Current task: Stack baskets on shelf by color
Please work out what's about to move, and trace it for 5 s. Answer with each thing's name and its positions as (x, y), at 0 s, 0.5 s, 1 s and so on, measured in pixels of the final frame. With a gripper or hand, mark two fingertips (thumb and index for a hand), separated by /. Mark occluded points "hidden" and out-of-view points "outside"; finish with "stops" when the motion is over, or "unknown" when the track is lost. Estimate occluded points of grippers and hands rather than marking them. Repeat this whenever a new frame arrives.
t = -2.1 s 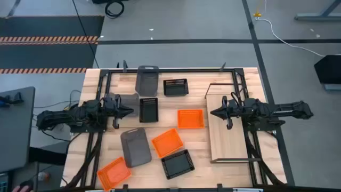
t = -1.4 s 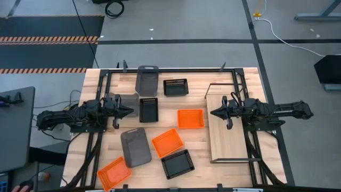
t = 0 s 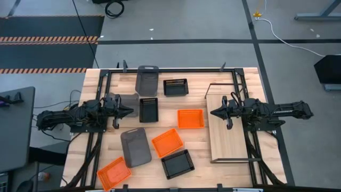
orange basket: (191, 118) (191, 118) (191, 118) (191, 118) (191, 118) (191, 118) (191, 118) (191, 118) (191, 118) (192, 116) (194, 112)
robot's left gripper: (134, 110)/(134, 111) (134, 110)/(134, 111) (134, 110)/(134, 111) (134, 110)/(134, 111) (131, 106)/(131, 108) (133, 102)/(133, 107) (138, 94)/(139, 101) (142, 98)/(142, 105) (142, 103)/(142, 110) (142, 107)/(142, 114) (142, 109)/(142, 115)
robot's right gripper: (210, 112)/(210, 112) (210, 112)/(210, 112) (210, 112)/(210, 112) (210, 111)/(210, 111) (215, 105)/(214, 105) (216, 99)/(216, 99) (204, 98)/(206, 91) (187, 114)/(187, 107) (189, 129)/(189, 122) (192, 130)/(193, 123) (194, 123)/(194, 123)

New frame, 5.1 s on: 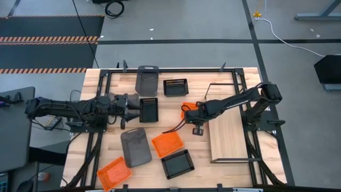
orange basket: (194, 111) (205, 101) (219, 100) (224, 100) (223, 102) stops
robot's left gripper: (142, 109)/(142, 115) (142, 112)/(142, 117) (142, 112)/(142, 118) (142, 112)/(142, 117) (142, 112)/(142, 117) (142, 110)/(142, 116) (140, 106)/(141, 111) (136, 104)/(138, 110) (122, 110)/(123, 116) (123, 110)/(123, 116) (124, 116)/(124, 117)
robot's right gripper: (195, 121)/(195, 120) (208, 111)/(208, 111) (223, 109)/(223, 109) (224, 109)/(224, 109) (224, 110)/(224, 107) (209, 107)/(210, 102) (176, 111)/(176, 105) (179, 106)/(179, 101) (184, 107)/(183, 102) (185, 107)/(184, 102) (186, 105)/(185, 100)

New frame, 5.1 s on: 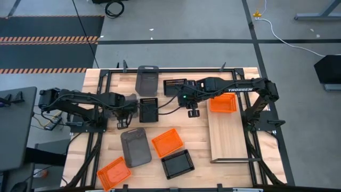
translucent gray bin: (121, 107) (131, 98) (147, 107) (157, 130) (158, 137) (156, 140) (156, 142) (157, 142) (159, 133) (174, 112) (198, 111)
robot's left gripper: (124, 117)/(124, 117) (133, 106)/(133, 106) (140, 114)/(140, 114) (144, 136)/(143, 136) (143, 139)/(143, 139) (142, 140)/(142, 140) (142, 141)/(141, 141) (144, 138)/(143, 139) (145, 134)/(141, 137) (146, 113)/(144, 118) (146, 111)/(145, 115)
robot's right gripper: (186, 104)/(185, 99) (189, 103)/(188, 98) (191, 97)/(191, 91) (191, 114)/(188, 108) (180, 128)/(175, 123) (172, 142)/(167, 138) (172, 147)/(169, 145) (172, 147)/(172, 147) (171, 141)/(170, 141) (177, 123)/(177, 123) (201, 125)/(201, 125)

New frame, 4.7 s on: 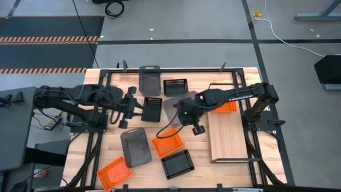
translucent gray bin: (182, 107) (208, 114) (218, 119) (225, 123) stops
robot's left gripper: (146, 109)/(145, 114) (145, 113)/(144, 117) (149, 116)/(149, 120) (150, 119)/(150, 124) (149, 118)/(149, 122) (150, 121)/(150, 126) (152, 122)/(152, 127) (151, 123)/(151, 127) (148, 120)/(149, 124) (146, 120)/(147, 124) (145, 124)/(146, 129)
robot's right gripper: (187, 122)/(187, 122) (207, 128)/(207, 128) (215, 133)/(215, 133) (223, 136)/(223, 136) (223, 135)/(223, 135) (223, 136)/(223, 136) (224, 135)/(224, 133) (221, 138)/(221, 133) (198, 144)/(197, 138) (182, 158)/(180, 153) (185, 165)/(183, 160)

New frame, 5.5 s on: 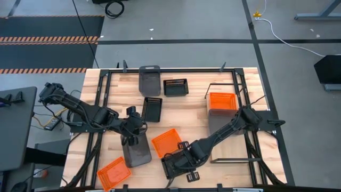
black basket: (177, 164) (177, 164) (177, 164) (177, 161) (178, 154) (186, 145) (197, 140) (210, 141) (223, 142) (230, 143) (232, 146)
orange basket: (167, 143) (167, 143) (167, 143) (167, 142) (166, 137) (166, 134) stops
robot's right gripper: (186, 169)/(184, 163) (183, 172)/(181, 163) (187, 176)/(184, 167) (188, 169)/(187, 165) (187, 164)/(187, 164) (196, 154)/(196, 154) (209, 148)/(209, 148) (230, 145)/(230, 145) (237, 150)/(237, 150) (239, 152)/(239, 152) (237, 154)/(237, 150)

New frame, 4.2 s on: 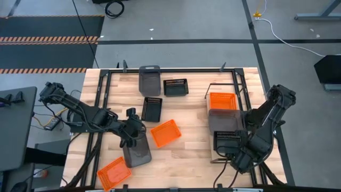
black basket: (229, 142) (231, 145) (233, 148) (233, 148) (233, 149) (233, 150) (233, 150) (233, 149) (232, 148) stops
hand on the left: outside outside (326, 185)/(307, 177) (331, 163)/(295, 165) outside outside outside outside outside outside outside
hand on the right: outside outside (328, 104)/(301, 106) (312, 86)/(290, 89) (293, 65)/(277, 68) (300, 75)/(289, 75) (316, 112)/(309, 109) (300, 117)/(293, 115) outside outside (334, 157)/(330, 153)
robot's right gripper: (238, 153)/(238, 153) (238, 153)/(238, 151) (237, 154)/(237, 149) (234, 151)/(234, 146) (224, 146)/(225, 141) (218, 147)/(221, 143) (219, 149)/(223, 146) (218, 146)/(221, 143) (213, 152)/(216, 148) (217, 149)/(220, 145) (215, 151)/(217, 147)

